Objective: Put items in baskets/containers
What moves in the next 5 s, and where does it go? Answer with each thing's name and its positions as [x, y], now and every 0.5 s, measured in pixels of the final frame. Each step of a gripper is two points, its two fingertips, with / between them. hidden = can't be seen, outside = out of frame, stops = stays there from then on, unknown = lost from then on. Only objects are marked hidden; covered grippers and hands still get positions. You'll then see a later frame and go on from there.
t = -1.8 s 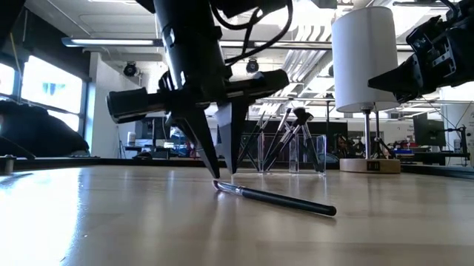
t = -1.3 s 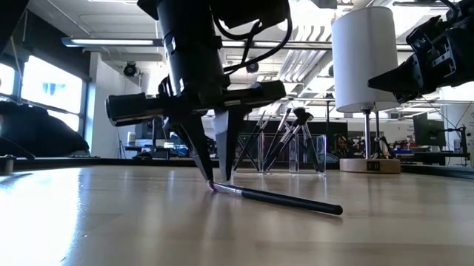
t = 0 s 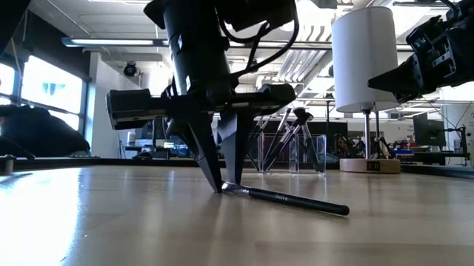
black makeup brush: [284, 199] [286, 197] [287, 195] [292, 185] [296, 182] [299, 186] [300, 188] [302, 188] [306, 188] stops
robot's left gripper: [218, 192]/[232, 189] [211, 203]/[224, 200] [236, 193]/[237, 193] [268, 165]/[268, 165] [267, 142]/[268, 142] [280, 140]/[284, 138] [273, 149]/[286, 144] [262, 176]/[277, 172] [267, 183]/[282, 179] [304, 114]/[315, 109] [343, 21]/[343, 20]

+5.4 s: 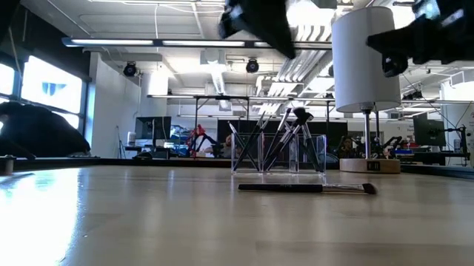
black makeup brush: [307, 188] [307, 188] [307, 188] [307, 188] [297, 148] [270, 82] [252, 74] [248, 75] [245, 76] [251, 61] [263, 36]
robot's left gripper: [293, 59]/[293, 59] [187, 73]/[187, 73] [166, 76]/[166, 76] [163, 78]/[163, 78] [185, 71]/[186, 68] [210, 32]/[207, 29] [221, 68]/[217, 77] [226, 83]/[225, 86] [226, 97]/[226, 97] [246, 107]/[246, 107] [292, 31]/[292, 31]
robot's right gripper: [370, 40]/[370, 40] [321, 54]/[321, 54] [372, 128]/[369, 128] [374, 197]/[363, 192] [351, 146]/[350, 146] [320, 80]/[320, 80] [284, 65]/[284, 65] [280, 58]/[280, 58] [298, 62]/[298, 66] [339, 81]/[338, 90] [305, 18]/[305, 30]

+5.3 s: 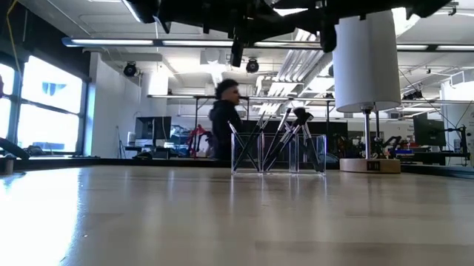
black makeup brush: [271, 21] [270, 19] [269, 18] [268, 19] [267, 22] [266, 34] [273, 64] [279, 94] [282, 126] [284, 145] [284, 145]
robot's left gripper: [293, 27]/[293, 27] [293, 27]/[293, 27] [293, 30]/[293, 30] [293, 31]/[293, 31] [291, 37]/[291, 37] [288, 49]/[290, 44] [250, 76]/[256, 64] [191, 95]/[196, 84] [185, 94]/[190, 83] [174, 76]/[174, 76] [135, 82]/[135, 82]
robot's right gripper: [278, 6]/[280, 18] outside/[269, 6] outside/[270, 14] outside/[269, 14] [250, 5]/[252, 18] [252, 18]/[252, 20] [268, 52]/[269, 53] [268, 83]/[269, 83] [269, 88]/[272, 91] [309, 44]/[309, 45] [320, 48]/[320, 49]

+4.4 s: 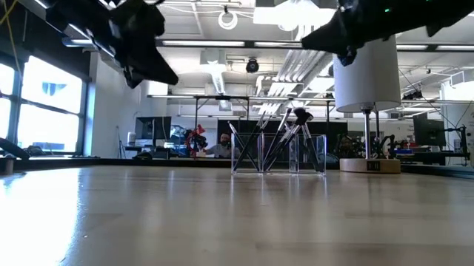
robot's left gripper: [179, 82]/[179, 79] [141, 85]/[141, 85] [117, 73]/[117, 73] stops
robot's right gripper: [298, 41]/[299, 45] [320, 48]/[320, 48] [320, 50]/[320, 50] [333, 64]/[333, 64] [371, 91]/[371, 91] [377, 87]/[377, 87] stops

